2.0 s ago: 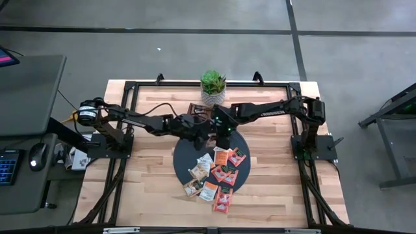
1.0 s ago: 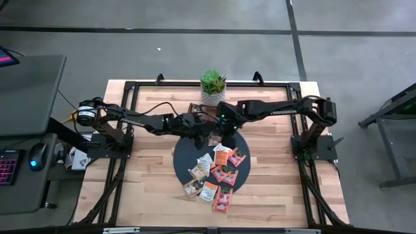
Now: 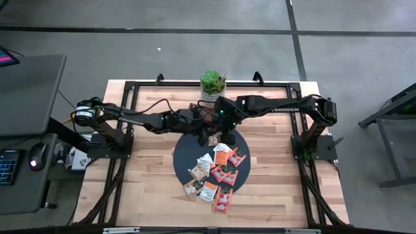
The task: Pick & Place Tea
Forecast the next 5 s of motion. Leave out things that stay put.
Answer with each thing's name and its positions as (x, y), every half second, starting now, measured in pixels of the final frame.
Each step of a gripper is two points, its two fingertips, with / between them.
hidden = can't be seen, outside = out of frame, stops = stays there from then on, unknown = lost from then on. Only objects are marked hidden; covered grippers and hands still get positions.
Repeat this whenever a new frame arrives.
beige tea packet: (214, 137) (213, 137) (213, 136) (208, 128) (201, 116) (196, 111) stops
robot's left gripper: (214, 125)/(217, 131) (215, 129)/(215, 130) (214, 130)/(214, 130) (209, 123)/(209, 123) (201, 108)/(201, 108) (199, 104)/(199, 104) (199, 102)/(199, 102) (199, 105)/(199, 105) (198, 104)/(199, 105) (198, 98)/(201, 102) (204, 123)/(205, 126)
robot's right gripper: (217, 131)/(217, 131) (218, 132)/(218, 132) (218, 132)/(218, 132) (226, 128)/(227, 123) (230, 131)/(231, 125) (228, 131)/(230, 125) (227, 132)/(229, 126) (226, 132)/(228, 126) (226, 132)/(228, 126) (223, 133)/(225, 127) (221, 138)/(222, 133)

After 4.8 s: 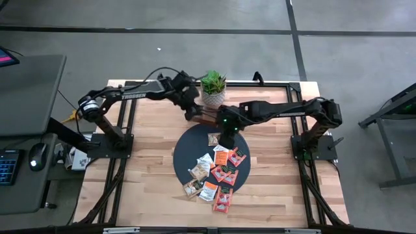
robot's left gripper: (201, 111)/(202, 115) (205, 132)/(206, 134) (209, 133)/(209, 133) (212, 139)/(212, 139) stops
robot's right gripper: (221, 136)/(222, 130) (229, 145)/(231, 141) (227, 151)/(229, 146) (225, 141)/(228, 138) (225, 139)/(229, 137) (225, 138)/(229, 137) (224, 140)/(228, 139) (221, 137)/(227, 136) (217, 140)/(223, 139) (219, 140)/(221, 140) (220, 141)/(220, 141)

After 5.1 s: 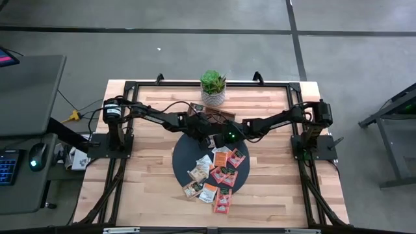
beige tea packet: (212, 141) (212, 142) (215, 144) (215, 134) (216, 127) (216, 127) (216, 127) (215, 127) (212, 127) stops
robot's left gripper: (210, 140)/(210, 140) (208, 139)/(208, 139) (209, 134)/(209, 134) (206, 122)/(206, 122) (208, 123)/(209, 126) (210, 114)/(213, 121) (210, 113)/(213, 119) (210, 114)/(213, 120) (211, 116)/(213, 123) (212, 118)/(213, 125) (213, 121)/(213, 122)
robot's right gripper: (219, 142)/(219, 142) (218, 142)/(218, 142) (219, 142)/(219, 142) (220, 132)/(220, 132) (220, 122)/(220, 122) (222, 123)/(222, 123) (222, 124)/(222, 124) (219, 124)/(219, 124) (218, 123)/(218, 123) stops

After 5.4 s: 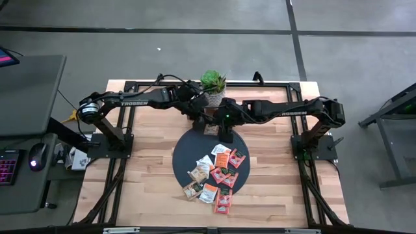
beige tea packet: (211, 129) (211, 129) (209, 126) (204, 118) (197, 108) stops
robot's left gripper: (212, 123)/(212, 123) (212, 123)/(212, 123) (211, 122)/(211, 122) (203, 112)/(203, 112) (198, 101)/(198, 101) (199, 103)/(199, 103) (199, 105)/(199, 105) (198, 102)/(198, 103) (197, 100)/(197, 103) (191, 98)/(192, 101) (188, 124)/(188, 127)
robot's right gripper: (215, 122)/(215, 122) (215, 122)/(215, 122) (216, 123)/(217, 118) (230, 118)/(234, 109) (233, 121)/(237, 112) (232, 120)/(237, 112) (232, 121)/(237, 113) (232, 121)/(237, 113) (232, 122)/(236, 114) (231, 123)/(235, 115) (224, 131)/(227, 122)

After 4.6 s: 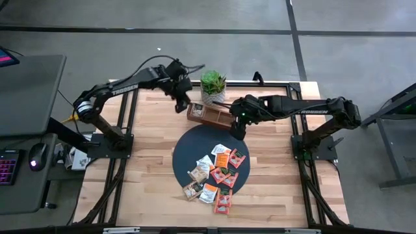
robot's left gripper: (190, 101)/(191, 104) (187, 131)/(188, 134) (184, 160)/(185, 163) (187, 167)/(188, 170) (193, 173)/(194, 176) stops
robot's right gripper: (230, 124)/(234, 115) (223, 136)/(225, 126) (214, 155)/(217, 145) (208, 174)/(210, 165) (206, 179)/(207, 170) (205, 178)/(208, 169) (205, 183)/(211, 176) (206, 182)/(213, 179) (202, 186)/(209, 184) stops

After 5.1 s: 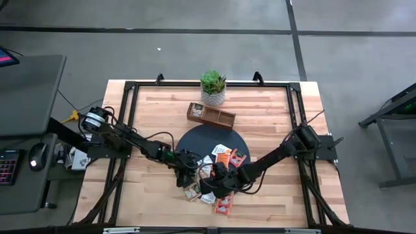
beige tea packet: (198, 175) (198, 174) (198, 174) (198, 174) (198, 174) (198, 174) (199, 171) (207, 154) (200, 133) (197, 122) (198, 119)
robot's left gripper: (194, 173)/(194, 176) (194, 172)/(194, 175) (193, 173)/(194, 176) (194, 173)/(194, 176) (193, 174)/(194, 176) (194, 175)/(194, 178) (194, 171)/(194, 174) (195, 161)/(196, 164) (191, 132)/(192, 135) (183, 121)/(186, 127) (187, 122)/(190, 130)
robot's right gripper: (202, 185)/(209, 184) (200, 183)/(207, 181) (201, 186)/(206, 185) (201, 181)/(205, 180) (202, 181)/(203, 181) (201, 182)/(201, 182) (202, 177)/(202, 177) (212, 160)/(212, 160) (201, 141)/(201, 141) (201, 127)/(201, 127) (200, 126)/(200, 126)

